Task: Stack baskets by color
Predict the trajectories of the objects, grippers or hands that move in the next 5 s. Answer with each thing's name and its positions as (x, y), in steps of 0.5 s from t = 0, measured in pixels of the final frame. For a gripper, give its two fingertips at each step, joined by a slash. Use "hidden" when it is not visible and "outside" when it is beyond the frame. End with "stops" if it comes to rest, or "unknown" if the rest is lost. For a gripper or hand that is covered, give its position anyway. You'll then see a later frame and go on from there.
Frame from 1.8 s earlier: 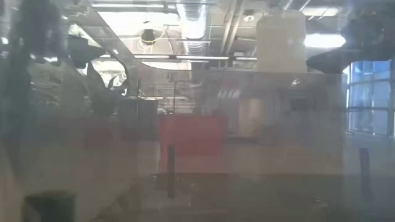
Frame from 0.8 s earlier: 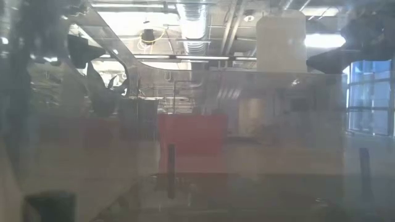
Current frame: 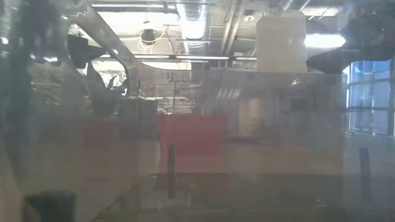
clear plastic basket: (90, 123) (90, 123) (90, 123) (90, 123) (90, 123) (90, 123) (90, 123) (90, 123) (90, 123) (86, 99) (105, 52)
robot's left gripper: (104, 52)/(87, 45) (104, 51)/(87, 45) (104, 59)/(91, 37) (106, 60)/(97, 40) (104, 46)/(93, 28) (82, 67)/(80, 59) (89, 97)/(80, 100) (88, 108)/(78, 109) (80, 121)/(72, 122) (90, 103)/(90, 103) (147, 30)/(147, 30)
robot's right gripper: (311, 62)/(308, 65) (311, 62)/(308, 65) (309, 59)/(307, 62) (310, 56)/(307, 60) (314, 34)/(309, 38) (293, 17)/(284, 28) (278, 32)/(269, 41) (281, 38)/(270, 47) (281, 40)/(270, 48) (280, 40)/(270, 48) (277, 22)/(267, 31)

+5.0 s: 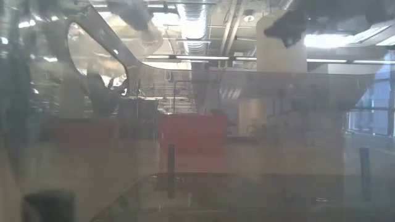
clear plastic basket: (105, 52) (114, 50) (119, 55) (119, 62) (108, 59) (93, 76) (83, 104) (83, 117) (83, 117) (82, 115) (81, 110)
robot's left gripper: (147, 30)/(147, 30) (158, 41)/(158, 41) (171, 47)/(171, 47) (160, 58)/(160, 58) (163, 58)/(163, 58) (149, 56)/(149, 56) (127, 80)/(127, 80) (106, 100)/(105, 100) (132, 90)/(109, 89) (78, 94)/(70, 89) (50, 121)/(45, 119)
robot's right gripper: (277, 22)/(267, 31) outside outside outside (271, 18)/(259, 27) (301, 29)/(298, 32) (298, 41)/(297, 41) (281, 47)/(280, 48) (282, 46)/(281, 47) (285, 50)/(284, 51) (285, 49)/(284, 49)

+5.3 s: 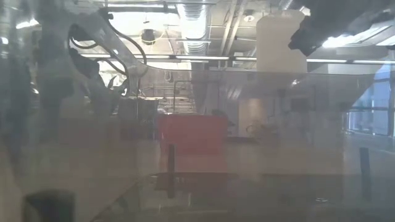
clear plastic basket: (80, 108) (135, 77) (190, 46) (265, 46) (331, 52) (335, 51) (340, 50) (342, 49) (341, 47) (339, 46) (336, 55)
robot's left gripper: (45, 123)/(41, 120) (102, 62)/(102, 62) (198, 7)/(198, 7) (286, 20)/(286, 20) (347, 29)/(347, 29) (354, 16)/(354, 16) (367, 8)/(367, 8) (346, 29)/(346, 29) (353, 10)/(353, 10) (344, 19)/(344, 19) (344, 20)/(342, 22)
robot's right gripper: (294, 43)/(293, 44) (318, 30)/(317, 31) (334, 20)/(333, 21) outside (327, 1)/(327, 2) (328, 4)/(328, 5) (328, 7)/(328, 8) (328, 7)/(328, 8) (329, 10)/(329, 11) stops

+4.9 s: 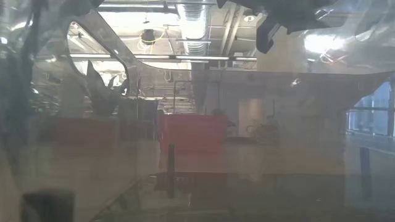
clear plastic basket: (339, 46) (324, 89) (315, 105) (312, 107) (310, 110) (309, 111) (309, 111) (309, 111) (307, 109) (304, 112) (302, 117)
robot's left gripper: (344, 20)/(343, 20) (344, 19)/(337, 30) (266, 31)/(260, 34) (185, 24)/(183, 22) (143, 9)/(143, 9) (126, 19)/(126, 19) (124, 17)/(124, 17) stops
robot's right gripper: (329, 10)/(329, 11) (330, 10)/(329, 11) (341, 9)/(340, 10) (323, 7)/(322, 8) (326, 30)/(333, 37) (324, 45)/(343, 50) (351, 43)/(371, 46) (370, 70)/(389, 66) (379, 73)/(380, 73) (378, 84)/(378, 84) outside

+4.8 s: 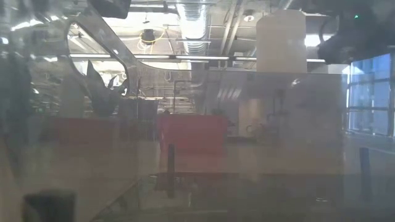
clear plastic basket: (302, 117) (302, 117) (302, 117) (302, 117) (302, 117) (300, 114) (296, 99) (296, 62) (316, 43) (321, 37) (321, 49)
robot's left gripper: (125, 15)/(125, 15) (124, 16)/(124, 16) (122, 16)/(122, 16) (122, 16)/(122, 16) (121, 17)/(121, 17) (118, 21)/(118, 21) (118, 21)/(118, 21) (125, 15)/(125, 15) (137, 31)/(137, 31) (142, 29)/(142, 29) (141, 30)/(141, 30)
robot's right gripper: (389, 97)/(390, 97) outside (378, 82)/outside (289, 91)/(306, 90) (286, 121)/(302, 117) (296, 129)/(297, 129) (292, 94)/(292, 94) (299, 39)/(299, 39) (316, 27)/(316, 27) outside outside

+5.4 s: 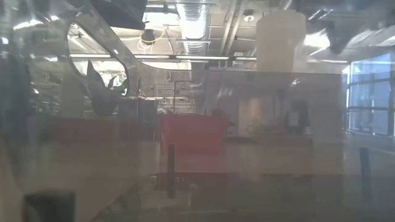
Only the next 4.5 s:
clear plastic basket: (321, 59) (321, 77) (321, 77) (321, 77) (312, 68) (301, 57) (289, 45) (296, 43) (333, 55) (339, 83)
robot's left gripper: (143, 27)/(143, 27) (140, 31)/(140, 31) (141, 30)/(141, 30) (146, 27)/(146, 27) (147, 27)/(147, 27) (149, 30)/(149, 30) (149, 30)/(149, 30) (153, 25)/(153, 25) stops
robot's right gripper: (330, 52)/(330, 52) (303, 58)/(311, 61) (299, 13)/(314, 31) (320, 47)/(314, 53) (325, 69)/(318, 74) (318, 83)/(313, 86) (294, 55)/(293, 55) (316, 46)/(317, 46) (368, 56)/(368, 56) (389, 62)/(389, 62)

